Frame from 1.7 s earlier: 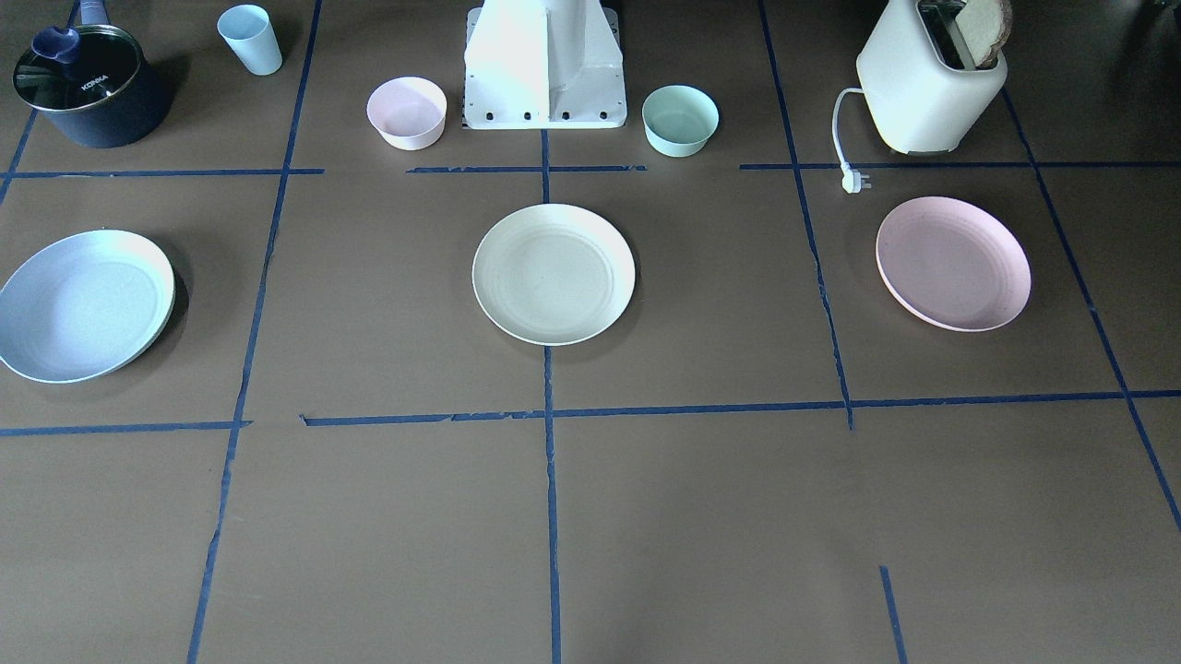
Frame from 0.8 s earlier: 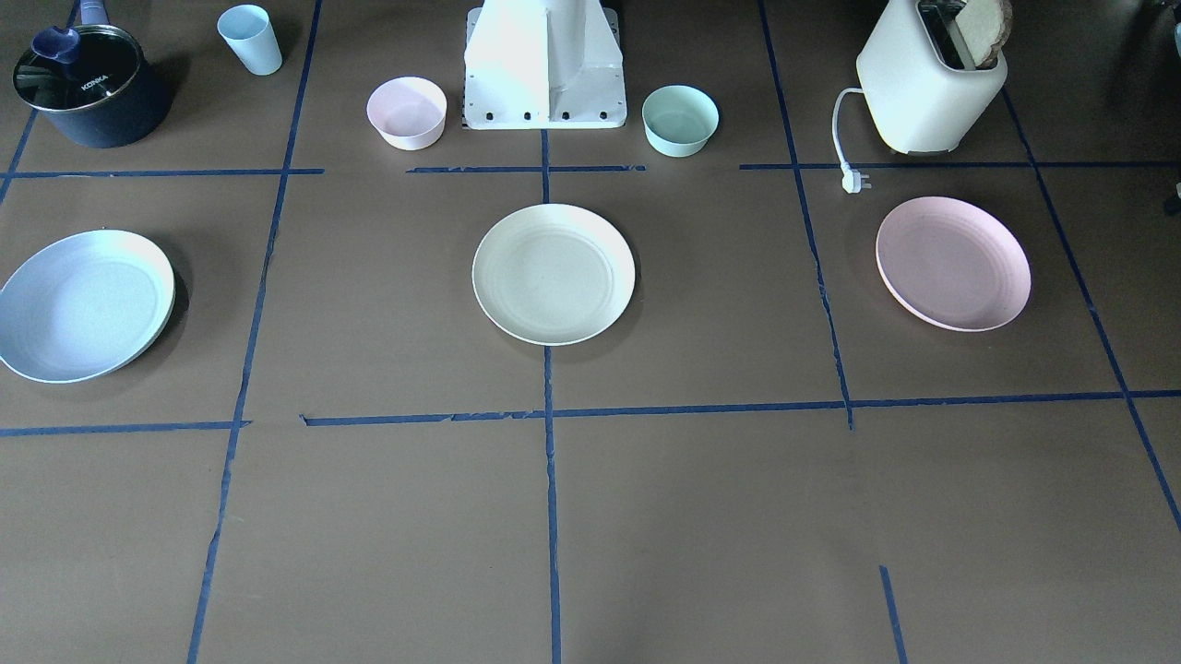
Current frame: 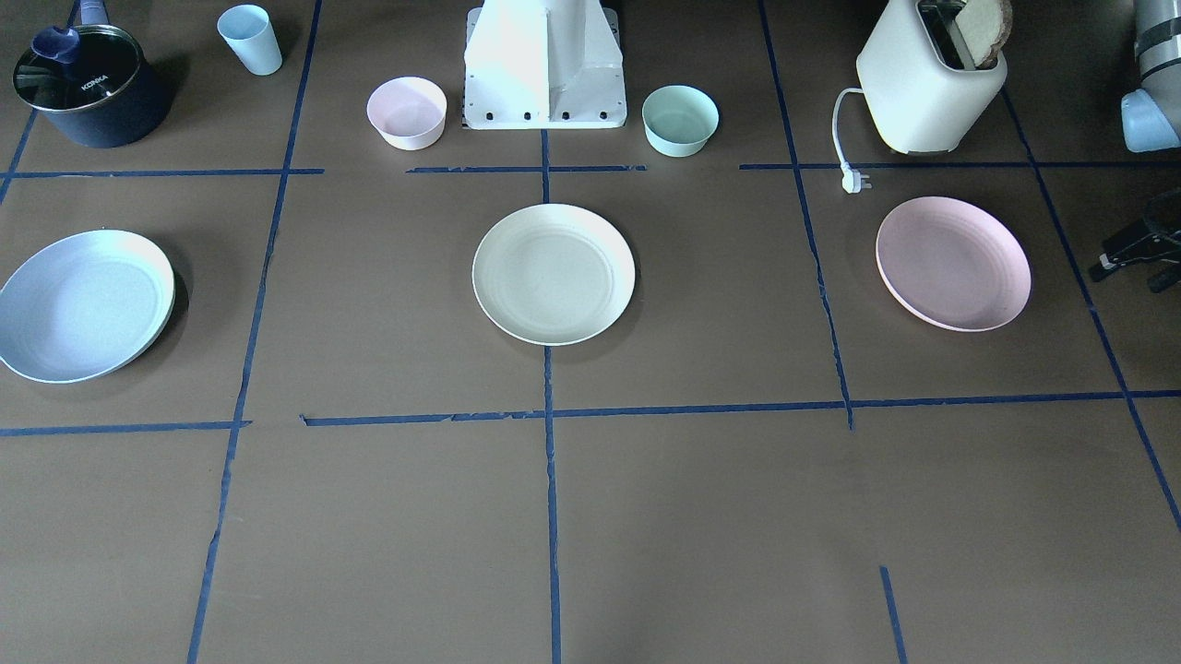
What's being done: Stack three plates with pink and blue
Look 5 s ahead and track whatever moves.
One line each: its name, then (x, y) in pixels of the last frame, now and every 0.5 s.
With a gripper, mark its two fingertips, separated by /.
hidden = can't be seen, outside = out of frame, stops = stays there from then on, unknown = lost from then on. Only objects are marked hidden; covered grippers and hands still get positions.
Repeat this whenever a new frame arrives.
pink plate: (952, 264) (952, 264) (952, 264) (944, 262) (933, 259) (923, 256) (802, 269) (680, 281) (620, 280) (581, 275) (552, 271)
robot's left gripper: (1145, 288)/(1091, 278) (1052, 296)/(1002, 289) (1042, 278)/(997, 270) (1017, 272)/(1005, 269) (1014, 271)/(1005, 269) (989, 263)/(987, 263) (919, 288)/(917, 288) (768, 291)/(765, 291) (648, 260)/(645, 260) (625, 262)/(621, 262) (654, 259)/(620, 256)

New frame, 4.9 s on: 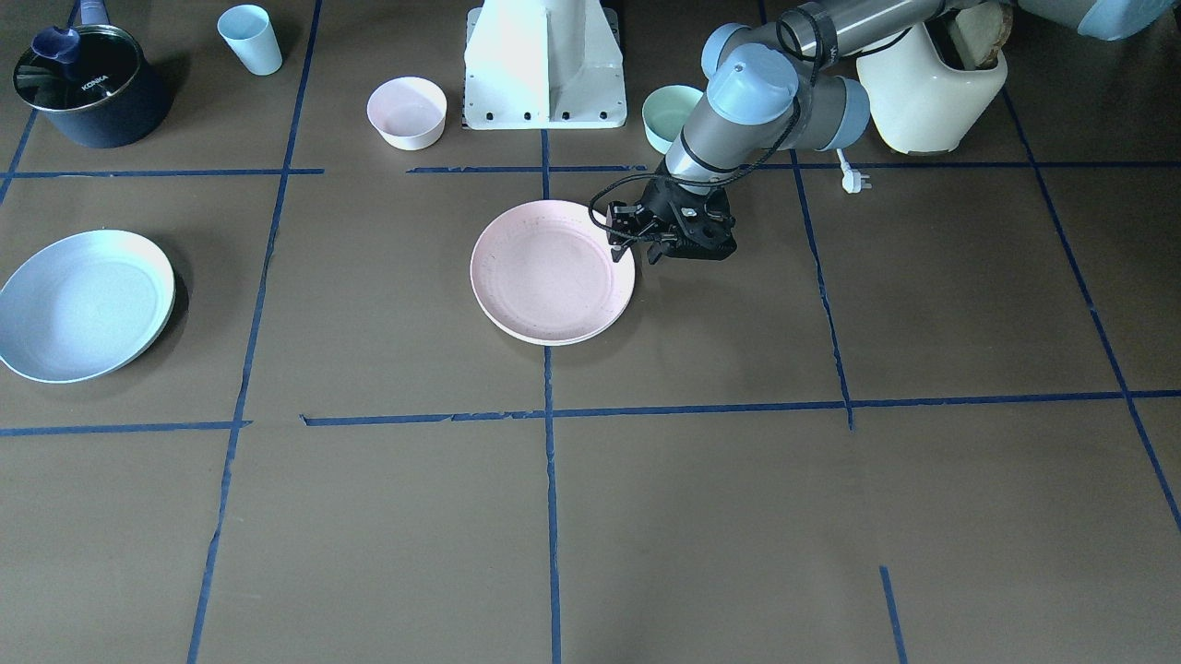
light blue plate: (83, 306) (83, 306) (83, 306) (83, 306) (83, 306) (83, 306) (86, 307) (90, 309) (115, 310) (233, 311) (350, 306)
robot's left gripper: (642, 262)/(615, 260) (747, 256)/(688, 246) (978, 236)/(909, 219) outside/(1138, 150) outside stops
robot's right gripper: outside outside outside outside outside outside (12, 312)/outside (25, 319)/outside (19, 318)/(15, 319) (77, 312)/(73, 313) (284, 308)/(282, 308)

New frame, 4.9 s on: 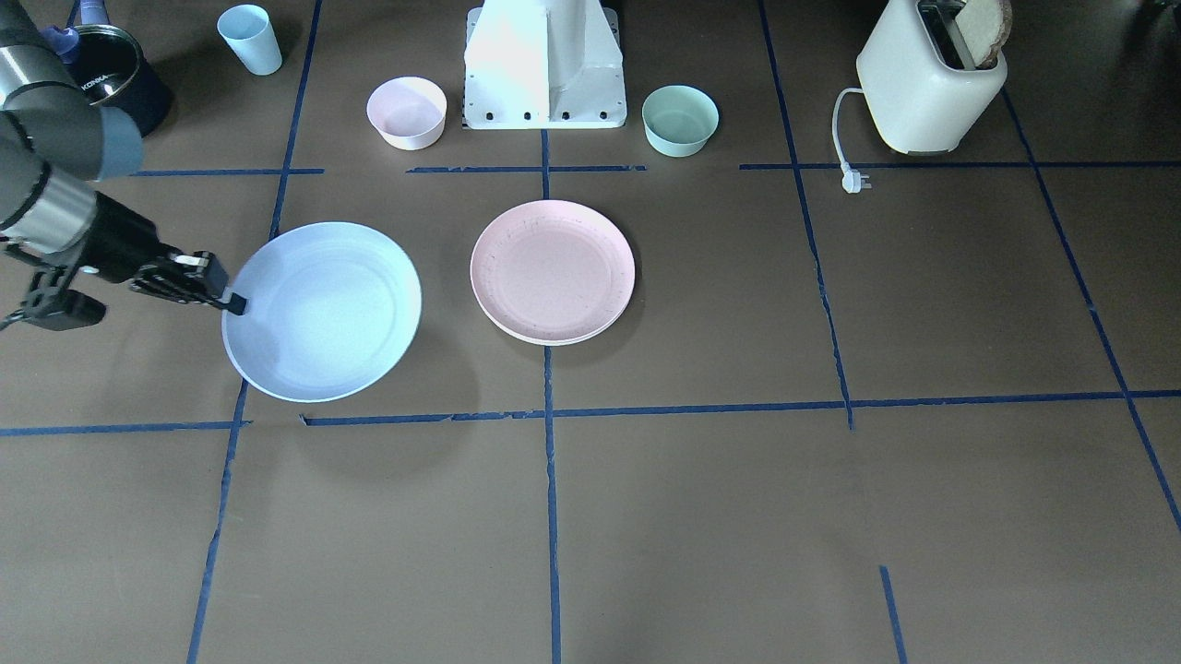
light blue plate: (321, 312) (439, 290) (552, 269) stops
robot's right gripper: (229, 314)/(226, 315) (411, 288)/(408, 288) (476, 265)/(473, 265) (484, 261)/(465, 263) (422, 289)/(362, 295) (175, 334)/(93, 349) outside outside outside stops

